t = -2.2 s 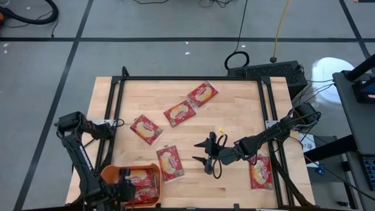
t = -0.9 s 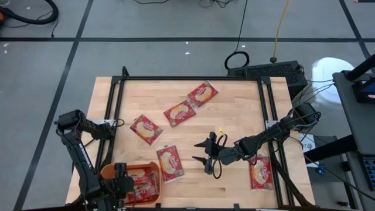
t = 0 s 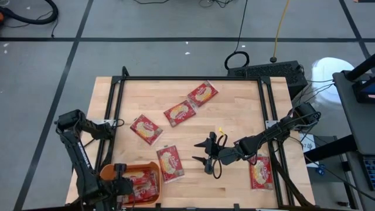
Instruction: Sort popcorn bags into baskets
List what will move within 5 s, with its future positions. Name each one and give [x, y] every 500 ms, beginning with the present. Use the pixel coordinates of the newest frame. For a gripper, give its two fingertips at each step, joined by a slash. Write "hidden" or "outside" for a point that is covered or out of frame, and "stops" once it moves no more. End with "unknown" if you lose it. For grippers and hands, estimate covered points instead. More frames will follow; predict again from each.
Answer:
red popcorn bag: [131, 181] [130, 183] [133, 183] [137, 185] [137, 189] stops
robot's left gripper: [129, 184]/[129, 184] [131, 196]/[131, 196] [131, 177]/[132, 177] [136, 189]/[136, 190] [133, 194]/[133, 194] [145, 178]/[145, 180] [157, 156]/[157, 157] [157, 152]/[157, 153] [158, 161]/[158, 162] [157, 161]/[157, 162] [153, 160]/[153, 162]
robot's right gripper: [192, 156]/[194, 146] [192, 156]/[194, 146] [192, 156]/[194, 146] [192, 157]/[194, 146] [192, 157]/[194, 146] [191, 160]/[193, 150] [183, 172]/[185, 162] [177, 177]/[179, 167] [177, 178]/[179, 167] [180, 180]/[181, 169] [179, 176]/[182, 167]

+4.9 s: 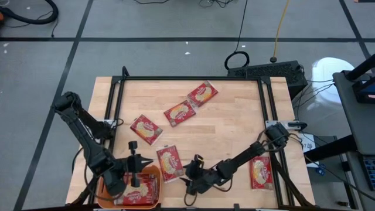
red popcorn bag: [170, 164] [166, 157] [166, 155] [167, 155] [167, 155] [168, 156] [167, 156] [167, 156] [167, 155] [166, 154] [165, 152]
robot's left gripper: [153, 160]/[153, 161] [152, 161]/[153, 162] [153, 160]/[153, 161] [156, 155]/[157, 156] [158, 147]/[159, 154] [159, 147]/[160, 154] [159, 147]/[160, 153] [160, 144]/[161, 151] [163, 142]/[163, 148] [165, 143]/[164, 154] [166, 147]/[165, 154]
robot's right gripper: [180, 177]/[182, 167] [179, 164]/[182, 159] [181, 155]/[181, 155] [181, 153]/[181, 153] [188, 158]/[188, 158] [184, 162]/[185, 156] [181, 162]/[182, 156] [182, 154]/[182, 154] [180, 149]/[180, 149] [176, 148]/[176, 148] [173, 148]/[173, 148]

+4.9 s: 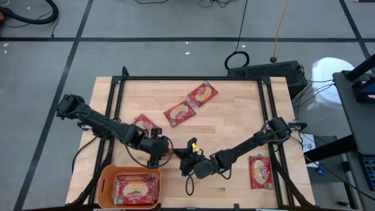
red popcorn bag: [165, 152] [166, 150] [177, 143] [189, 134] [193, 135] [192, 147] [192, 149] [192, 148] [189, 149] [184, 151] [180, 155]
robot's left gripper: [166, 147]/[165, 155] [166, 150]/[166, 151] [173, 143]/[173, 143] [187, 129]/[188, 130] [189, 134]/[189, 135] [187, 144]/[187, 146] [186, 149]/[186, 151] [188, 146]/[188, 147] [181, 139]/[181, 150] [164, 150]/[163, 163] [176, 158]/[173, 158]
robot's right gripper: [173, 149]/[173, 149] [175, 145]/[175, 144] [186, 151]/[190, 145] [190, 157]/[195, 151] [192, 159]/[198, 153] [195, 163]/[200, 156] [193, 161]/[195, 153] [190, 156]/[191, 153] [190, 156]/[190, 155] [188, 160]/[187, 159] [188, 165]/[187, 165]

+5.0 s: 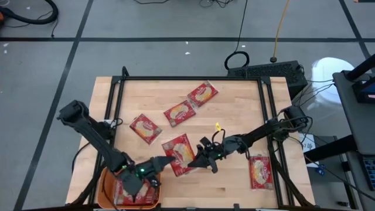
red popcorn bag: [180, 155] [180, 158] [177, 156] [173, 155] [162, 141] [148, 120] [147, 124] [160, 161] [139, 178] [135, 182] [135, 182]
robot's left gripper: [176, 158]/[173, 158] [178, 160]/[177, 160] [177, 160]/[177, 160] [173, 158]/[173, 159] [157, 149]/[157, 151] [146, 119]/[147, 121] [143, 133]/[144, 135] [154, 163]/[153, 164] [128, 179]/[128, 181] [125, 183]/[125, 185] [128, 185]/[128, 187]
robot's right gripper: [188, 165]/[187, 165] [188, 167]/[188, 167] [186, 162]/[185, 160] [191, 156]/[188, 147] [197, 152]/[198, 141] [194, 160]/[195, 149] [195, 163]/[195, 152] [195, 163]/[195, 152] [193, 160]/[194, 149] stops

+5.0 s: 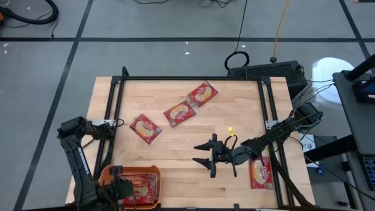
red popcorn bag: [135, 182] [137, 183] [135, 180] [134, 178] [134, 179] [133, 185] [133, 186] [133, 187] [137, 187] [138, 186] [133, 190]
robot's left gripper: [128, 185]/[128, 187] [130, 189]/[130, 192] [131, 190]/[131, 197] [135, 181]/[135, 188] [134, 176]/[134, 182] [130, 184]/[130, 184] [129, 193]/[128, 194] [130, 205]/[129, 210] [133, 199]/[132, 206] [137, 183]/[137, 184] [132, 192]/[131, 193]

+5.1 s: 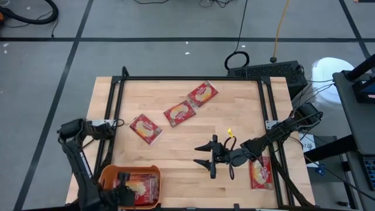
red popcorn bag: [261, 172] [261, 172] [261, 172] [261, 172] [261, 172] [260, 172] [250, 175] [227, 161] [227, 161] [228, 159] [225, 158]
robot's left gripper: [132, 192]/[132, 192] [141, 184]/[141, 184] [154, 171]/[154, 171] [164, 186]/[164, 186] [159, 174]/[159, 175] [159, 168]/[159, 168] [159, 167]/[159, 168] [159, 167]/[159, 168] [159, 166]/[159, 167] [162, 162]/[162, 163] [162, 162]/[162, 163]
robot's right gripper: [193, 160]/[195, 149] [193, 159]/[195, 149] [193, 159]/[196, 149] [205, 171]/[209, 162] [232, 177]/[237, 171] [253, 175]/[258, 172] [241, 176]/[245, 174] [218, 169]/[221, 165] [223, 174]/[224, 168] [225, 171]/[226, 164] [222, 167]/[222, 167]

